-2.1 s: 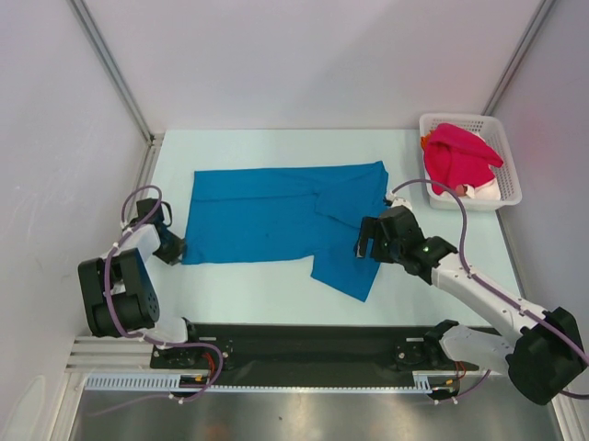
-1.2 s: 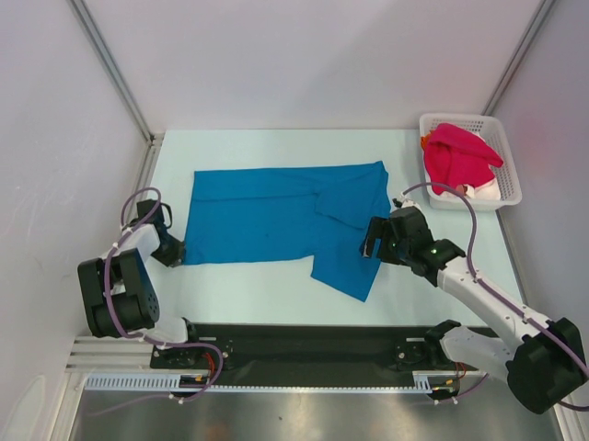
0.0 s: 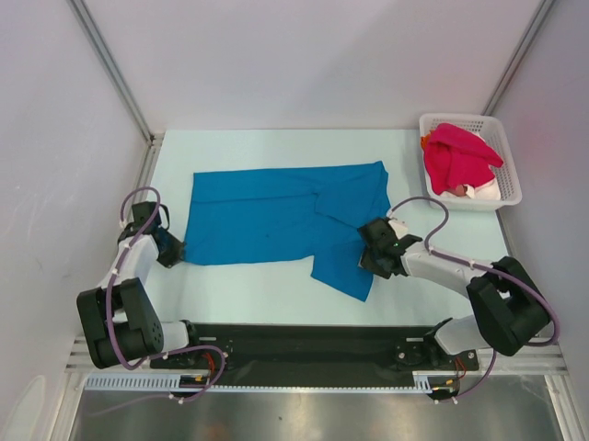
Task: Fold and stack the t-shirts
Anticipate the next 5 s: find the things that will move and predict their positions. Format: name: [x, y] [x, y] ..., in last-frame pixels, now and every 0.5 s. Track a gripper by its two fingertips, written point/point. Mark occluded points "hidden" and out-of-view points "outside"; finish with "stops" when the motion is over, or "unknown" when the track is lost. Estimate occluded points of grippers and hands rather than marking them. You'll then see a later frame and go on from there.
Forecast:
blue t-shirt: [294, 221] [294, 221] [296, 226] [299, 232] [296, 222] [295, 213] [294, 210] stops
robot's left gripper: [182, 258]/[182, 258] [183, 258]/[183, 258] [181, 259]/[181, 259] [179, 261]/[179, 261] [181, 255]/[181, 255] [185, 233]/[185, 233] [184, 217]/[184, 217] [186, 212]/[186, 212] [189, 211]/[189, 211] [180, 210]/[191, 199] [215, 219]/[218, 217]
robot's right gripper: [364, 266]/[375, 271] [374, 268]/[379, 270] [385, 274]/[385, 274] [387, 279]/[387, 279] [387, 236]/[387, 236] [382, 206]/[382, 206] [382, 200]/[382, 200] [383, 201]/[383, 201] [384, 202]/[384, 202] [379, 194]/[392, 198] [314, 219]/[314, 219]

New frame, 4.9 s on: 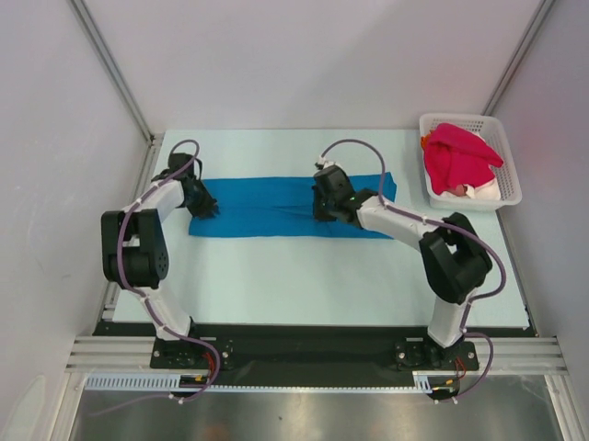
robot's left gripper: [215, 215]/[218, 213] [214, 223]/[216, 221] [212, 224]/[214, 223] [212, 224]/[214, 223] [206, 224]/[208, 223] [199, 229]/[201, 227] [193, 232]/[195, 231] [186, 236]/[188, 233] [205, 222]/[211, 219] [218, 220]/[227, 216] [217, 220]/[228, 215]
robot's right gripper: [316, 214]/[316, 214] [314, 224]/[314, 224] [314, 213]/[314, 213] [315, 201]/[315, 201] [320, 201]/[320, 201] [315, 212]/[315, 212] [317, 211]/[317, 211] [318, 210]/[319, 210] [354, 212]/[373, 217] [380, 242]/[395, 255] [382, 226]/[387, 232]

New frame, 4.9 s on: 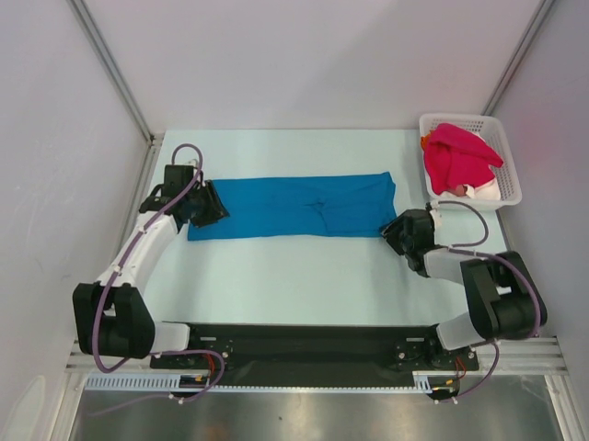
blue t-shirt: [294, 207] [291, 198] [293, 193] [293, 193] [293, 193] [293, 193] [293, 193] [293, 193] [300, 205] [313, 227] [317, 233]
robot's left gripper: [217, 220]/[228, 215] [213, 215]/[227, 210] [215, 222]/[230, 218] [209, 221]/[224, 216] [198, 218]/[214, 214] [195, 219]/[212, 214] [194, 218]/[210, 214] [194, 218]/[211, 213] [197, 216]/[214, 211] [225, 238]/[240, 234] [245, 263]/[260, 261]
robot's right gripper: [382, 228]/[389, 236] [379, 186]/[379, 186] [387, 162]/[402, 171] [335, 202]/[355, 211] [242, 258]/[257, 265] [224, 250]/[234, 259] [224, 251]/[227, 254] [227, 249]/[227, 249] [258, 270]/[258, 270] [324, 320]/[324, 320] [356, 252]/[371, 257]

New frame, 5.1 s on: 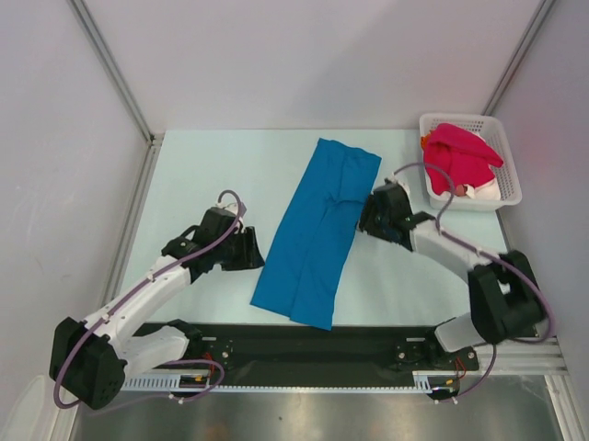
blue t-shirt: [317, 233] [317, 233] [319, 229] [324, 221] [327, 218] [327, 218] [328, 219] [330, 223] [332, 229] stops
robot's left gripper: [247, 264]/[263, 262] [249, 265]/[264, 264] [248, 266]/[264, 264] [254, 269]/[269, 268] [264, 272]/[278, 271] [269, 288]/[282, 288] [278, 285]/[278, 285] [299, 306]/[299, 306] [288, 310]/[296, 310] [291, 309]/[299, 309] [296, 309]/[296, 309]
robot's right gripper: [357, 225]/[374, 231] [365, 175]/[379, 181] [374, 168]/[375, 168] [369, 149]/[371, 150] [378, 160]/[395, 166] [354, 234]/[371, 237] [357, 274]/[374, 277] [362, 295]/[377, 300] [367, 305]/[381, 310] [368, 305]/[377, 309] [372, 311]/[372, 311]

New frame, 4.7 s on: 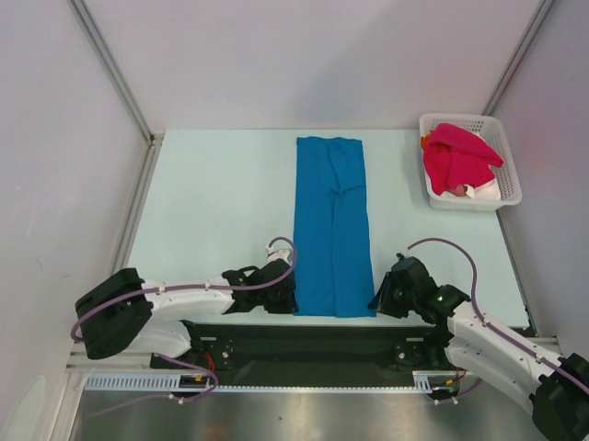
blue t-shirt: [332, 229] [332, 232] [332, 214] [331, 203] [330, 199] stops
robot's left gripper: [295, 308]/[297, 309] [295, 314]/[295, 314] [303, 251]/[303, 251] [295, 218]/[295, 218] [295, 210]/[295, 210] [295, 202]/[295, 202] [290, 202]/[294, 201] [265, 214]/[277, 210] [266, 265]/[278, 263] [261, 275]/[272, 273] [285, 250]/[296, 249]
robot's right gripper: [369, 307]/[374, 309] [373, 313]/[373, 313] [376, 261]/[376, 261] [367, 211]/[367, 211] [368, 205]/[368, 205] [368, 204]/[368, 204] [368, 197]/[370, 198] [356, 192]/[368, 195] [331, 221]/[344, 220] [330, 177]/[343, 176] [354, 178]/[368, 180]

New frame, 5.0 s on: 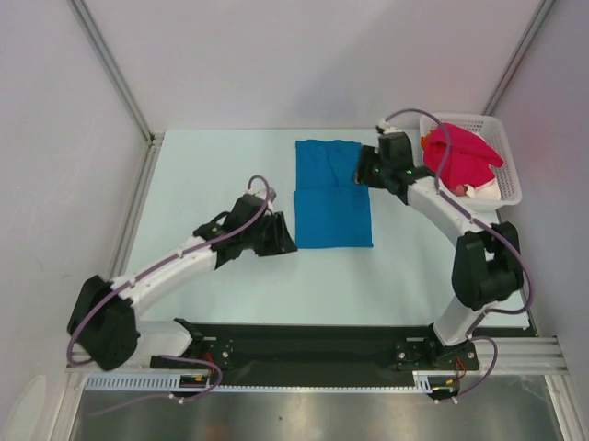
blue t-shirt: [332, 196] [332, 196] [332, 196] [332, 196] [332, 196] [332, 196] [332, 196] [333, 197] [334, 206] [331, 230] [329, 233]
robot's left gripper: [285, 250]/[296, 249] [305, 237]/[312, 235] [299, 236]/[306, 235] [282, 244]/[293, 241] [290, 260]/[297, 250] [295, 255]/[299, 244] [295, 251]/[297, 242] [294, 247]/[295, 244] [295, 249]/[295, 249] [292, 282]/[292, 282] [291, 290]/[291, 290]
robot's right gripper: [354, 178]/[368, 180] [359, 231]/[359, 231] [366, 238]/[366, 238] [378, 241]/[382, 244] [375, 247]/[383, 258] [371, 244]/[376, 255] [371, 239]/[373, 248] [370, 240]/[371, 246] [373, 253]/[373, 253] [379, 277]/[379, 277] [385, 284]/[385, 284]

